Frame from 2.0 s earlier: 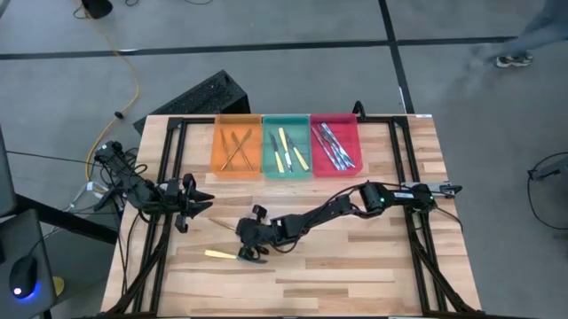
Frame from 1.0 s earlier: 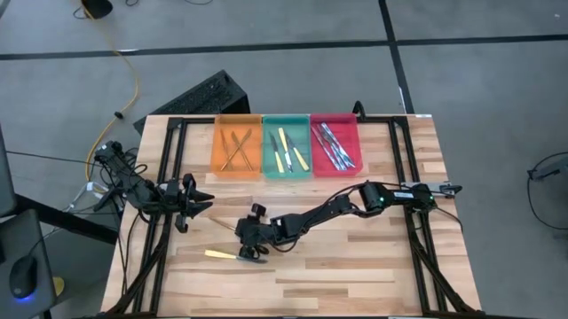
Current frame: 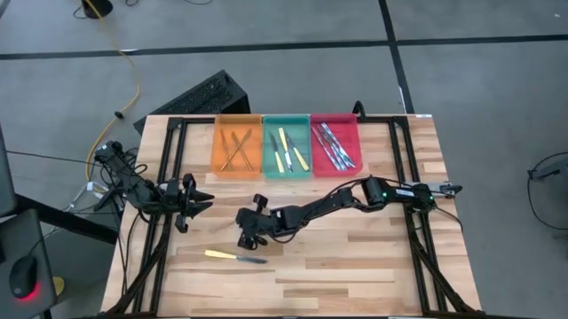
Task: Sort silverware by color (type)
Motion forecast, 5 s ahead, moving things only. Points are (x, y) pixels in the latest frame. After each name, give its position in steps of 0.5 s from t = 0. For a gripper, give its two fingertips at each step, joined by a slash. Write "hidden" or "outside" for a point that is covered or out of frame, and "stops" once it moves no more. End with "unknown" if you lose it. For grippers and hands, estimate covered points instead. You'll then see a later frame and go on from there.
thin gold knife: (234, 224) (230, 218) (232, 221) (233, 225) (233, 226) (233, 227) (232, 224) (230, 211) (228, 191) (227, 168) (230, 149)
robot's right gripper: (238, 219)/(238, 219) (226, 231)/(227, 225) (230, 224)/(234, 213) (238, 226)/(242, 217) (242, 221)/(242, 220) (239, 217)/(240, 216) (237, 219)/(237, 218) (233, 204)/(234, 203) (232, 188)/(233, 187) (234, 173)/(235, 173) (238, 153)/(238, 152)

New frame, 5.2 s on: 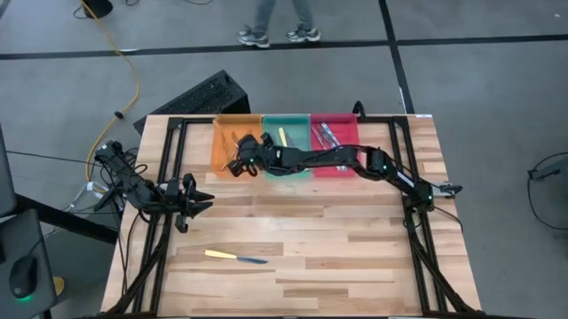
thin gold knife: (231, 142) (234, 143) (236, 145) (238, 146) (241, 148) (243, 149) stops
robot's left gripper: (214, 198)/(214, 203) (214, 198)/(214, 203) (214, 198)/(214, 203) (214, 198)/(214, 203) (214, 198)/(214, 203) (214, 198)/(214, 203) (214, 198)/(214, 203) (214, 198)/(214, 203) (214, 198)/(214, 203) (213, 208)/(212, 213) (211, 218)/(208, 223)
robot's right gripper: (237, 149)/(238, 148) (239, 147)/(240, 146) (243, 148)/(244, 148) (243, 149)/(245, 147) (243, 149)/(245, 147) (239, 150)/(241, 149) (235, 155)/(241, 149) (224, 153)/(230, 146) (212, 174)/(217, 165) (210, 224)/(212, 213) (217, 244)/(219, 233)

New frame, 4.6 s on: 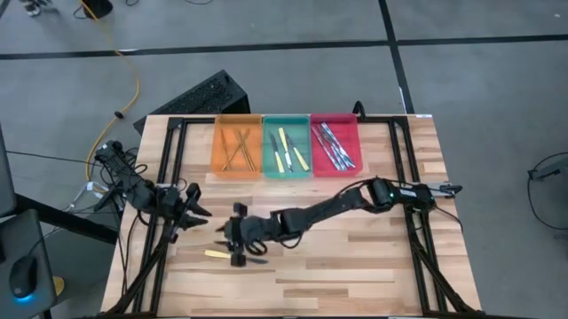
yellow-handled knife: (236, 257) (236, 257) (236, 257) (235, 258) (233, 260) (233, 264) (233, 268) stops
robot's right gripper: (213, 236)/(215, 225) (218, 246)/(220, 235) (218, 257)/(219, 246) (219, 259)/(220, 245) (221, 253)/(224, 239) (217, 254)/(218, 239) (219, 261)/(219, 247) (216, 264)/(215, 249) (217, 260)/(217, 246) (219, 253)/(220, 239) (223, 254)/(224, 240)

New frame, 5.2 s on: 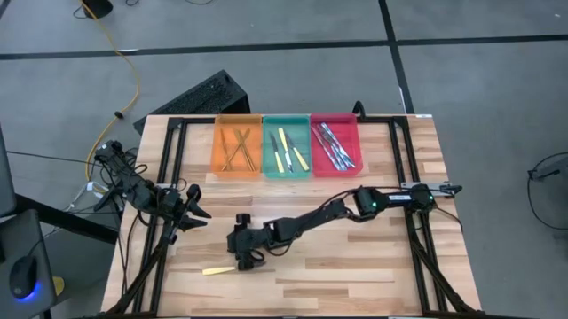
yellow-handled knife: (233, 269) (233, 269) (233, 269) (233, 268) (232, 266) (232, 266) (233, 262) (233, 261) (233, 245) (233, 227) (234, 205)
robot's right gripper: (227, 250)/(227, 236) (223, 254)/(223, 240) (223, 275)/(222, 260) (223, 269)/(223, 254) (223, 270)/(224, 256) (225, 270)/(226, 255) (227, 262)/(228, 256) (227, 260)/(228, 258) (222, 246)/(223, 243) (224, 227)/(225, 224) (225, 203)/(226, 201)

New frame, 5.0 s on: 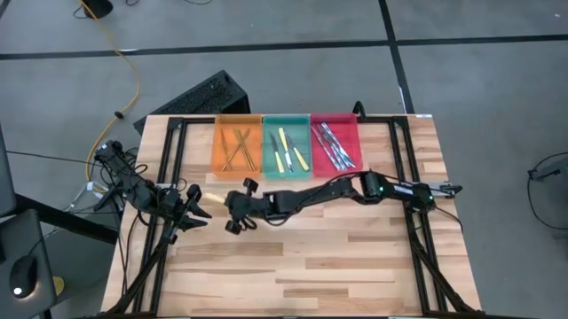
yellow-handled knife: (234, 205) (234, 184) (241, 159) (259, 144) (273, 144) (279, 142) (288, 138) (296, 135) (291, 135) (288, 140) (289, 143)
robot's right gripper: (225, 203)/(226, 201) (225, 182)/(227, 180) (232, 158)/(234, 156) (253, 137)/(255, 135) (272, 133)/(275, 132) (272, 134)/(274, 133) (283, 117)/(285, 115) (296, 125)/(299, 124) (281, 131)/(283, 130) (283, 135)/(285, 134) (286, 138)/(288, 137)

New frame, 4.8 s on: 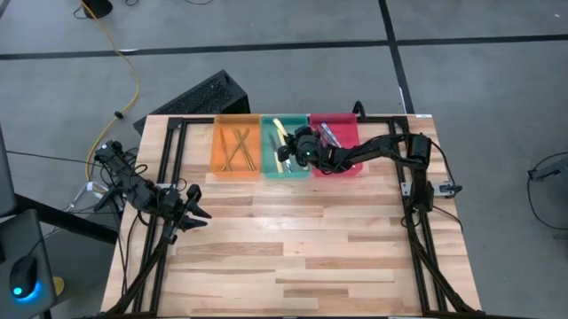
robot's right gripper: (284, 136)/(286, 135) (285, 140)/(287, 140) (283, 142)/(288, 140) (279, 133)/(284, 130) (289, 121)/(294, 117) (306, 142)/(311, 135) (307, 168)/(310, 160) (329, 166)/(331, 157) (344, 168)/(346, 161) (361, 163)/(363, 156) (366, 164)/(368, 157)

